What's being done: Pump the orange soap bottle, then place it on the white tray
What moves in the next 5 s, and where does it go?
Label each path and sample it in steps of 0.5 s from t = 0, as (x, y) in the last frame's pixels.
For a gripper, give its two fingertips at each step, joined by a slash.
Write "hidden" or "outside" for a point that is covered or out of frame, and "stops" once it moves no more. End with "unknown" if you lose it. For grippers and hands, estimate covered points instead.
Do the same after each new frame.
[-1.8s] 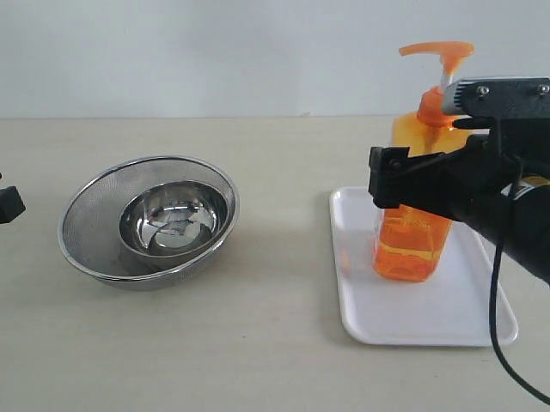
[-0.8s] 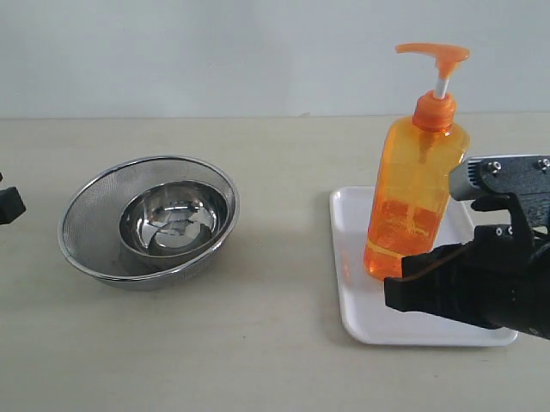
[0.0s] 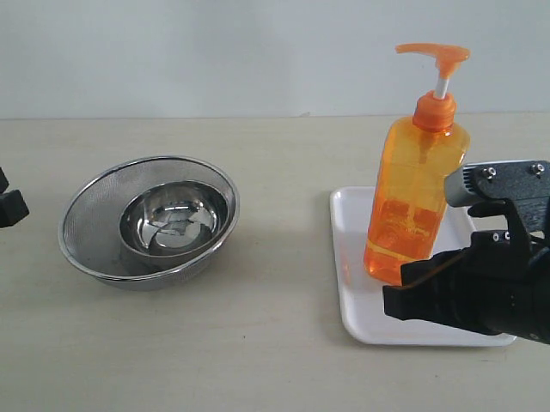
robot's right gripper: (406, 271)/(408, 270) (407, 267)/(409, 267) (407, 267)/(409, 267) (408, 266)/(409, 266) (408, 267)/(409, 266) (408, 267)/(409, 266) (408, 267)/(409, 266) (408, 266)/(409, 266) (409, 263)/(411, 262) (418, 242)/(419, 242) (464, 217)/(465, 217)

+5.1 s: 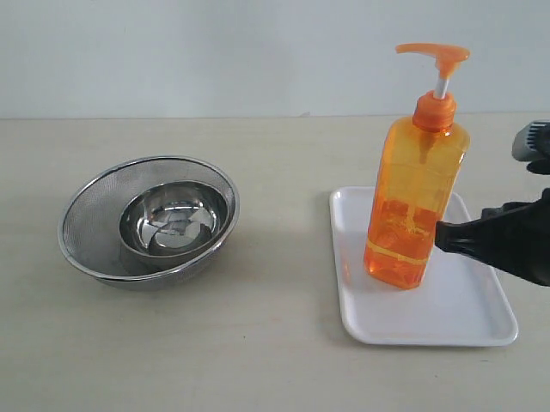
orange soap pump bottle: (416, 184) (416, 184) (416, 184) (416, 184) (416, 184) (419, 183) (423, 183) (428, 179) (440, 169) (448, 162) (438, 168)
robot's right gripper: (492, 212)/(493, 212) (515, 147)/(515, 147) (446, 132)/(525, 117) (386, 134)/(472, 118) (393, 121)/(478, 114) (421, 108)/(461, 107) (423, 108)/(459, 106) (410, 109)/(446, 104) (424, 77)/(461, 63) (454, 73)/(487, 61) (419, 93)/(448, 78)

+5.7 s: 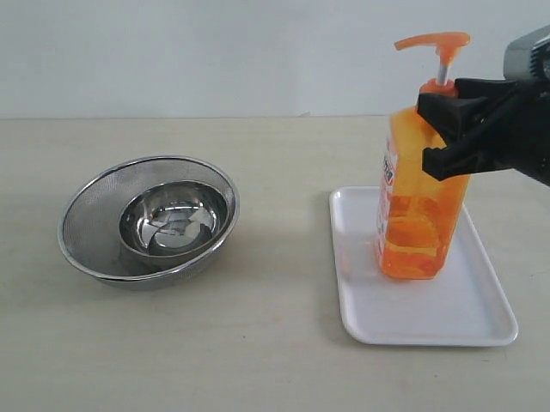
orange soap pump bottle: (425, 177) (428, 179) (435, 179) (443, 183) (450, 187) (447, 188) stops
robot's right gripper: (422, 97)/(451, 84) (425, 98)/(454, 86) (437, 97)/(468, 88) (422, 88)/(461, 73) (409, 97)/(499, 67) (411, 130)/(496, 115) (411, 168)/(494, 150) (402, 173)/(481, 164) (411, 171)/(493, 161) (411, 169)/(492, 165) (422, 155)/(507, 149)

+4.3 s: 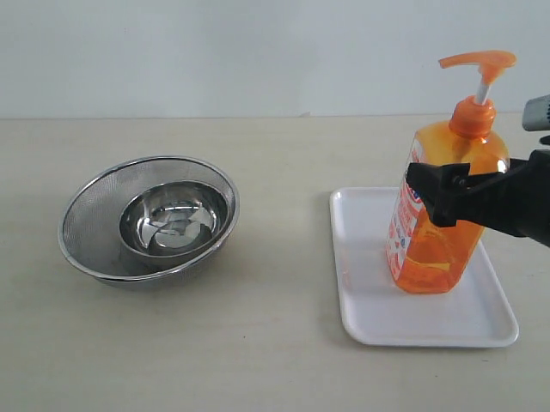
robot's right gripper: (412, 169)/(493, 164) (412, 163)/(493, 156) (445, 158)/(535, 156) (433, 237)/(512, 233) (429, 331)/(505, 323) (428, 333)/(504, 324) (486, 292)/outside (533, 275)/outside outside outside outside

